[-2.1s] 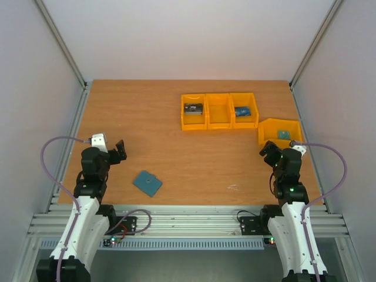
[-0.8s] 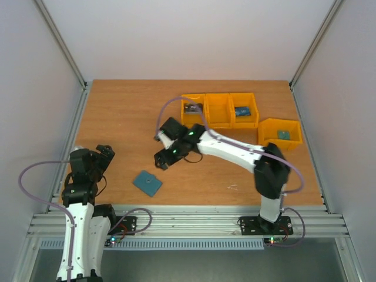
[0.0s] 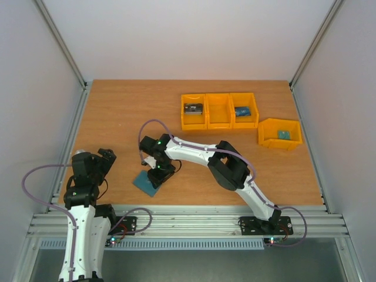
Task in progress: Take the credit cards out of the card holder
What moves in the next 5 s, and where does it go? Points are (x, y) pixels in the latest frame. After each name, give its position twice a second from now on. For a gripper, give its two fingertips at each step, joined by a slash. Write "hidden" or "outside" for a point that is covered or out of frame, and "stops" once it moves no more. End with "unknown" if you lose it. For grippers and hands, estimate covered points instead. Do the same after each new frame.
teal card holder: (147, 183) (142, 184) (151, 167) (156, 138) (157, 104) (153, 105) (153, 108) (156, 119) (158, 129) (162, 135) (164, 137)
robot's left gripper: (101, 169)/(111, 150) (100, 169)/(111, 151) (105, 163)/(116, 146) (122, 147)/(130, 137) (137, 124)/(138, 122) (148, 112)/(147, 110) (148, 111)/(148, 111) (147, 126)/(148, 129) (153, 131)/(154, 134) (154, 133)/(156, 142) (161, 142)/(161, 144)
robot's right gripper: (157, 188)/(161, 181) (156, 184)/(156, 184) (158, 170)/(158, 169) (168, 144)/(168, 144) (167, 110)/(167, 110) (163, 114)/(163, 114) (166, 116)/(166, 116) (176, 133)/(181, 106) (160, 131)/(160, 114) (163, 129)/(163, 126) (165, 130)/(164, 124)

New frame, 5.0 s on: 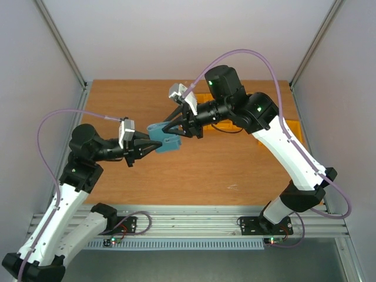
teal card holder: (164, 137) (152, 114) (148, 110) (148, 110) (149, 111) (153, 116) (159, 122) (163, 128) (164, 131) (164, 133) (163, 134)
robot's left gripper: (161, 141)/(161, 143) (148, 117)/(150, 119) (146, 116)/(148, 117) (146, 117)/(148, 118) (146, 117)/(148, 118) (151, 123)/(152, 124) (156, 128)/(158, 130) (160, 134)/(161, 136) (162, 136)/(162, 138) stops
robot's right gripper: (165, 129)/(165, 121) (168, 115)/(178, 100) (149, 115)/(159, 104) (151, 114)/(160, 104) (154, 113)/(156, 111) (181, 107)/(181, 106) (180, 125)/(187, 109) (185, 137)/(188, 118) (182, 141)/(184, 124) (182, 142)/(184, 124) (174, 151)/(174, 133)

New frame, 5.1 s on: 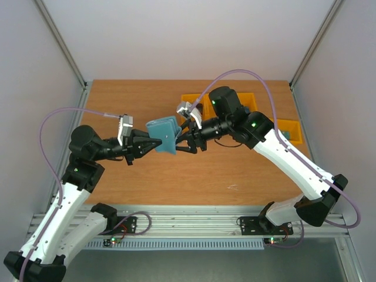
teal card holder: (163, 135) (167, 122) (160, 113) (154, 108) (155, 107) (155, 110) (151, 120) (149, 122) stops
robot's left gripper: (161, 139)/(161, 141) (152, 119)/(160, 130) (144, 114)/(160, 127) (139, 111)/(158, 123) (127, 113)/(148, 120) (132, 113)/(150, 124) (148, 123)/(151, 127) (150, 126)/(150, 126) stops
robot's right gripper: (171, 148)/(171, 135) (172, 131)/(173, 129) (169, 119)/(171, 117) (158, 121)/(160, 119) (165, 120)/(167, 118) (172, 119)/(174, 117) (166, 130)/(167, 128) (172, 133)/(175, 119) (165, 137)/(169, 118) (165, 140)/(169, 124) (164, 135)/(168, 121)

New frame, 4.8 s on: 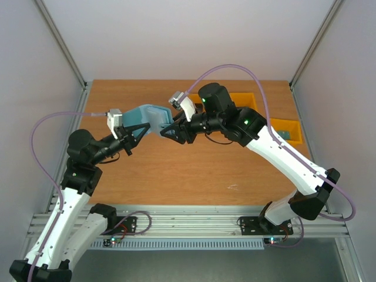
teal card holder: (148, 121) (149, 121) (150, 120) (150, 119) (148, 120) (145, 119) (147, 120) (148, 120) (150, 122) (152, 124) (154, 125)
white card with black stripe: hidden hidden hidden (160, 120) (156, 120) (150, 120) (152, 121) (154, 121) (156, 124) (158, 126) (159, 126)
robot's left gripper: (148, 124)/(149, 125) (148, 124)/(149, 125) (149, 125)/(149, 125) (149, 126)/(150, 126) (148, 125)/(151, 128) (141, 117)/(155, 131) (143, 122)/(151, 128) (147, 125)/(148, 126) (149, 128)/(150, 128) (149, 130)/(150, 130) (120, 121)/(130, 121)
robot's right gripper: (163, 134)/(167, 122) (168, 136)/(172, 122) (170, 134)/(175, 121) (170, 127)/(176, 113) (162, 127)/(163, 125) (151, 130)/(152, 128) (154, 129)/(155, 127) (161, 130)/(162, 127) (164, 132)/(167, 118) (161, 120)/(162, 118) (180, 117)/(182, 115)

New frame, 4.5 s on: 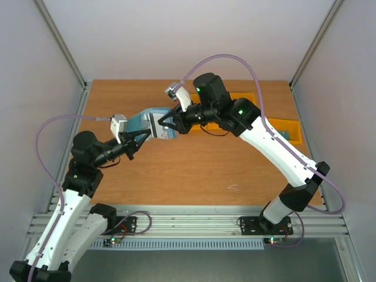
teal card holder: (152, 124) (155, 125) (158, 126) (161, 126) (164, 127) (166, 127) (150, 130) (147, 129) (148, 129) stops
white card with black stripe: (158, 126) (160, 126) (161, 126) (164, 126) (167, 126) (168, 127) (154, 131) (151, 129) (153, 130) (155, 132) (157, 133)
robot's left gripper: (149, 129)/(149, 130) (121, 121)/(130, 122) (153, 129)/(156, 132) (145, 129)/(148, 129) (133, 132)/(138, 131) (134, 123)/(139, 124) (150, 126)/(152, 126) (144, 127)/(147, 127) (148, 127)/(150, 129) (148, 126)/(149, 128) (150, 131)/(150, 132)
robot's right gripper: (161, 120)/(162, 118) (182, 116)/(184, 115) (169, 123)/(170, 121) (157, 126)/(159, 124) (160, 127)/(162, 125) (173, 124)/(174, 122) (156, 127)/(158, 126) (153, 125)/(155, 124) (155, 127)/(156, 125) (155, 125)/(155, 123) (157, 137)/(158, 127)

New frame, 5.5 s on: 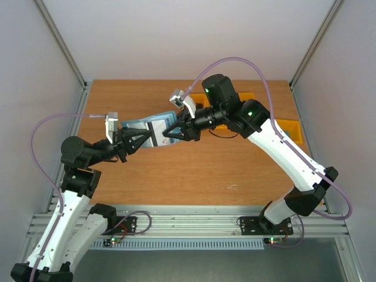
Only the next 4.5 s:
teal card holder: (152, 130) (153, 131) (153, 132) (156, 132) (159, 134) (162, 143) (166, 153) (171, 163) (179, 167) (182, 166)
white card with black stripe: (157, 133) (158, 134) (159, 135) (158, 135) (157, 134) (154, 130) (151, 127) (147, 122) (146, 122) (147, 125)
robot's left gripper: (150, 132)/(150, 132) (150, 131)/(150, 133) (150, 132)/(150, 133) (150, 132)/(150, 133) (149, 133)/(149, 133) (149, 132)/(149, 132) (145, 131)/(145, 132) (138, 123)/(138, 123) (137, 122)/(137, 122) (138, 126)/(138, 126)
robot's right gripper: (165, 134)/(165, 128) (166, 134)/(166, 131) (167, 134)/(167, 131) (168, 134)/(168, 130) (173, 133)/(173, 130) (185, 125)/(185, 123) (182, 142)/(183, 141) (177, 160)/(179, 160) (189, 161)/(199, 161) (183, 132)/(188, 113)

